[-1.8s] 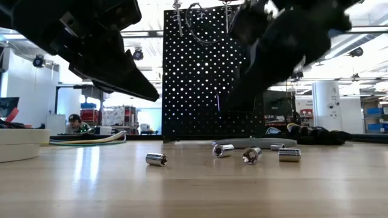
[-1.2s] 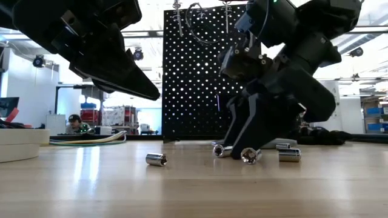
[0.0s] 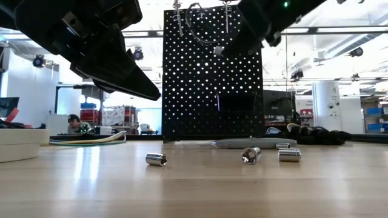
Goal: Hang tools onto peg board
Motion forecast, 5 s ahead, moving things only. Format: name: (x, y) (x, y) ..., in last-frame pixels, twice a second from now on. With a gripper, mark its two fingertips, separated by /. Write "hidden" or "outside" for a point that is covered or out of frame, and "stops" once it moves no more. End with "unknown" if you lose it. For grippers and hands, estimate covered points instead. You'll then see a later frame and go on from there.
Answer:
medium chrome socket: (221, 51) (231, 65) hidden hidden hidden hidden hidden hidden hidden hidden hidden
robot's left gripper: (157, 96)/(155, 93) (157, 96)/(155, 93) (156, 97)/(155, 94) (157, 99)/(156, 98) (154, 103)/(154, 103) (153, 104)/(153, 104) (151, 107)/(151, 107) (152, 106)/(152, 106) (151, 107)/(151, 107) (147, 111)/(146, 111) (145, 127)/(144, 128)
robot's right gripper: (226, 56)/(227, 56) (237, 67)/(240, 68) (239, 73)/(249, 75) (279, 99)/(284, 100) (295, 140)/(300, 138) (284, 149)/(291, 147) (285, 148)/(286, 147) (249, 87)/(249, 87) (235, 80)/(241, 81) (248, 75)/(244, 90) (295, 134)/(284, 138)

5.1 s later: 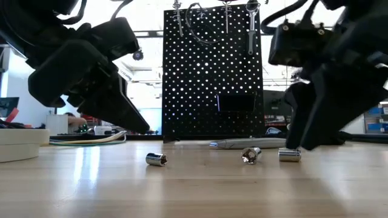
large chrome socket: (252, 156) (236, 156) (229, 156) (235, 159) (238, 160) stops
medium chrome socket: (290, 155) (275, 156) (265, 157) stops
slim chrome socket: hidden hidden (254, 150) (175, 138) (169, 142) (181, 142) hidden hidden hidden (222, 85) (228, 79)
robot's left gripper: (145, 129)/(145, 130) (145, 136)/(144, 137) (145, 136)/(144, 137) (147, 134)/(146, 136) (133, 129)/(135, 131) (171, 111)/(174, 113) (197, 123)/(205, 122) (201, 150)/(209, 151) (210, 144)/(211, 144) (229, 84)/(230, 84) (236, 70)/(238, 69)
robot's right gripper: (304, 145)/(290, 146) (300, 162)/(291, 160) (292, 157)/(291, 157) (240, 83)/(240, 83) (226, 73)/(226, 73) (225, 96)/(227, 97) (241, 84)/(243, 84) (259, 85)/(261, 85) (261, 83)/(262, 83) (264, 83)/(265, 83) (270, 78)/(271, 78)

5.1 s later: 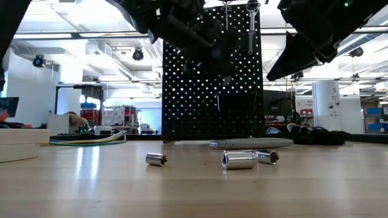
small chrome socket: (156, 159) (156, 159) (156, 159) (156, 159) (183, 158) (208, 157) (223, 158) (237, 158) (249, 158) stops
medium chrome socket: (267, 157) (267, 157) (267, 157) (267, 157) (267, 157) (268, 157) (269, 156) (270, 156) (270, 155) (258, 142) (241, 92)
robot's left gripper: (232, 74)/(236, 72) (234, 77)/(244, 72) (210, 82)/(214, 75) (144, 86)/(141, 80) (128, 75)/(130, 69) (125, 72)/(127, 66) (124, 76)/(127, 71) (127, 87)/(130, 84) (129, 87)/(133, 85) (130, 86)/(134, 83) (143, 92)/(148, 89)
robot's right gripper: (270, 78)/(271, 79) (277, 83)/(278, 83) (270, 108)/(270, 108) (209, 86)/(210, 89) (158, 136)/(165, 135) (170, 165)/(176, 162) (201, 126)/(203, 125) (267, 146)/(266, 146) (278, 157)/(276, 156) (263, 149)/(263, 149) (244, 92)/(244, 92)

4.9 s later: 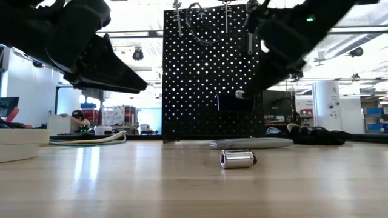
small chrome socket: (248, 159) (249, 159) (248, 159) (248, 159) (248, 159) (248, 159) hidden (270, 160) (285, 157) (297, 155) (307, 154)
large chrome socket: (236, 159) (236, 159) (236, 159) (236, 159) (236, 159) (237, 160) (236, 159) (229, 138) (224, 65) (229, 80) hidden
medium chrome socket: (243, 94) (233, 82) hidden hidden hidden hidden hidden hidden hidden hidden hidden
robot's left gripper: (139, 90)/(144, 86) (150, 109)/(154, 108) (157, 118)/(160, 121) (169, 109)/(167, 113) (185, 88)/(182, 85) (187, 104)/(184, 107) (185, 107)/(183, 112) (185, 107)/(183, 111) (185, 107)/(186, 112) (179, 116)/(179, 122) (173, 124)/(173, 132)
robot's right gripper: (248, 97)/(249, 97) (237, 84)/(237, 84) (233, 86)/(244, 86) (242, 71)/(246, 78) (264, 69)/(255, 82) (248, 136)/(238, 135) (238, 164)/(229, 159) (227, 141)/(226, 140) (227, 69)/(227, 69) (230, 74)/(232, 73) (230, 76)/(239, 75)

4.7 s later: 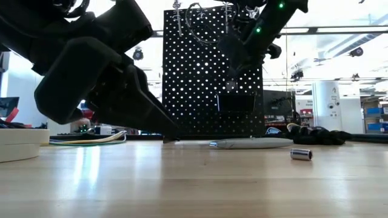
small chrome socket: (301, 154) (311, 153) (320, 152) (321, 151) (311, 150) (294, 150) hidden hidden hidden hidden (238, 106)
robot's left gripper: (174, 122)/(174, 130) (172, 125)/(172, 133) (173, 124)/(175, 131) (178, 119)/(182, 125) stops
robot's right gripper: (231, 77)/(236, 76) (236, 79)/(244, 79) (294, 88)/(296, 93) (332, 136)/(335, 135) (326, 143)/(330, 151) (311, 134)/(309, 136) (285, 153)/(290, 149) (268, 153)/(271, 150) (256, 151)/(258, 150) (256, 150)/(257, 150) (237, 99)/(238, 100)

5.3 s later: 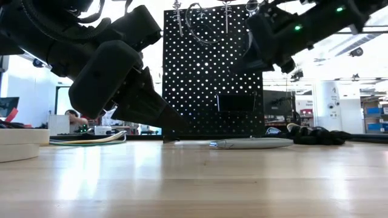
gray utility knife: (252, 144) (252, 144) (252, 144) (252, 144) (251, 144) (251, 141) (253, 126) (259, 98) (263, 75) (262, 73) (261, 70)
robot's left gripper: (179, 121)/(183, 126) (179, 121)/(183, 126) (179, 121)/(183, 126) (187, 118)/(193, 123) (188, 118)/(196, 122) (191, 119)/(199, 123) (192, 119)/(204, 118) (222, 74)/(234, 59) (230, 67)/(241, 52) (235, 62)/(238, 58) (235, 63)/(238, 59)
robot's right gripper: (234, 71)/(236, 72) (231, 73)/(239, 76) (226, 69)/(235, 77) (259, 111)/(258, 113) (258, 145)/(258, 139) (261, 151)/(260, 149) (257, 125)/(257, 123) (265, 92)/(266, 87) (268, 81)/(269, 76) (265, 74)/(266, 69) (265, 75)/(265, 69)

